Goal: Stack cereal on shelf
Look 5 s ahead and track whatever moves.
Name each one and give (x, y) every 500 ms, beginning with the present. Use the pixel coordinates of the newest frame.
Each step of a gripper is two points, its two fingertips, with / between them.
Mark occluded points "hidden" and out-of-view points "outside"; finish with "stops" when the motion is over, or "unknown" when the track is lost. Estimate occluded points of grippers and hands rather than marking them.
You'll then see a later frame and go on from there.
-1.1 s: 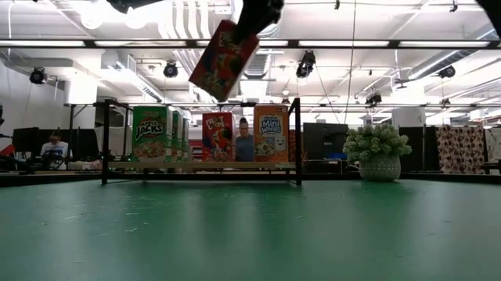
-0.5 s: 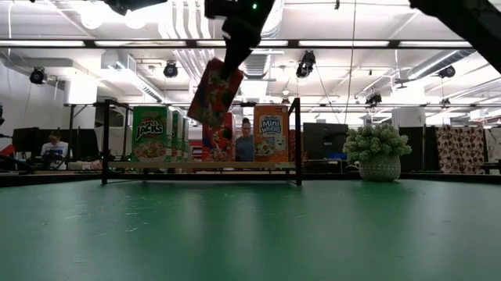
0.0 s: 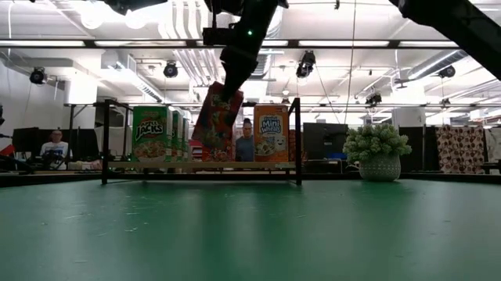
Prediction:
red Froot Loops cereal box: (218, 116) (217, 124) (214, 126) (207, 133) (210, 133) stops
robot's right gripper: (227, 99)/(228, 97) (226, 108)/(227, 105) (222, 108)/(224, 105) (218, 110)/(221, 106) (215, 98)/(218, 95) (210, 94)/(211, 94) (218, 114)/(218, 114) (221, 115)/(221, 115) (224, 116)/(224, 116) (215, 101)/(215, 101) (216, 78)/(216, 78)

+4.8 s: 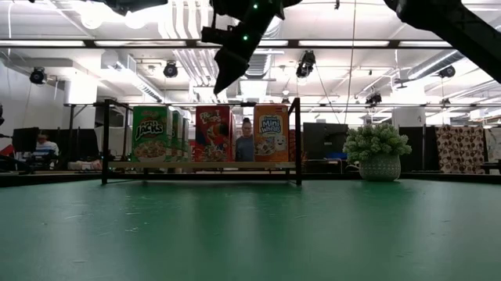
robot's left gripper: (167, 0)/outside (155, 6)/outside (134, 15)/(128, 4) (118, 26)/(111, 14) (124, 43)/(118, 32) stops
robot's right gripper: (215, 92)/(216, 92) (221, 63)/(221, 63) (251, 68)/(251, 68) (306, 52)/(306, 52) (359, 34)/(359, 34) (380, 42)/(380, 42) (384, 59)/(384, 59) (384, 82)/(384, 83) stops

